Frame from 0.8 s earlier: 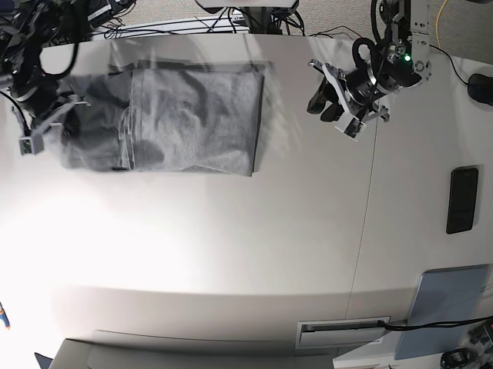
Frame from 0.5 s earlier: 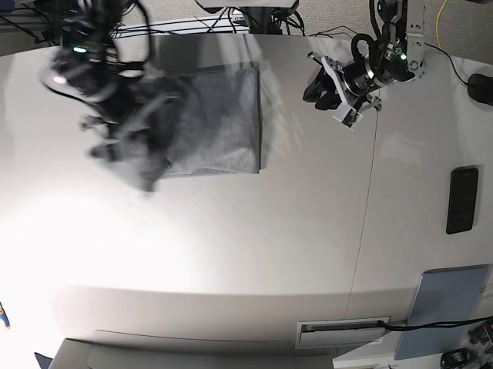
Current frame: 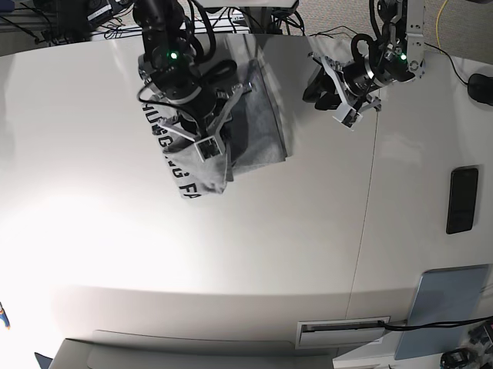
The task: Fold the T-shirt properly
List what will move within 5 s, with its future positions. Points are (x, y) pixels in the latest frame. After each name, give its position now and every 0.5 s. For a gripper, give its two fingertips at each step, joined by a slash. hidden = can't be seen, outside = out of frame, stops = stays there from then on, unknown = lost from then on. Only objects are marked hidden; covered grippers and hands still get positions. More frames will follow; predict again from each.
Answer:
gray printed T-shirt: (215, 129) (218, 128) (226, 129) (226, 129) (228, 133) (238, 148) (256, 154) stops
robot's left gripper: (317, 109)/(307, 101) (317, 109)/(307, 101) (337, 113)/(327, 106) (263, 101)/(262, 100) (248, 71)/(247, 70) (298, 132)/(297, 132) (317, 183)/(316, 182) (339, 195)/(338, 194) (373, 88)/(372, 87) outside outside
robot's right gripper: (231, 130)/(226, 132) (266, 117)/(251, 127) (282, 115)/(268, 129) (174, 165)/(174, 165) (198, 209)/(197, 210) (186, 182)/(185, 182) (193, 127)/(193, 127) (147, 104)/(146, 104) (107, 16)/(106, 16) outside outside

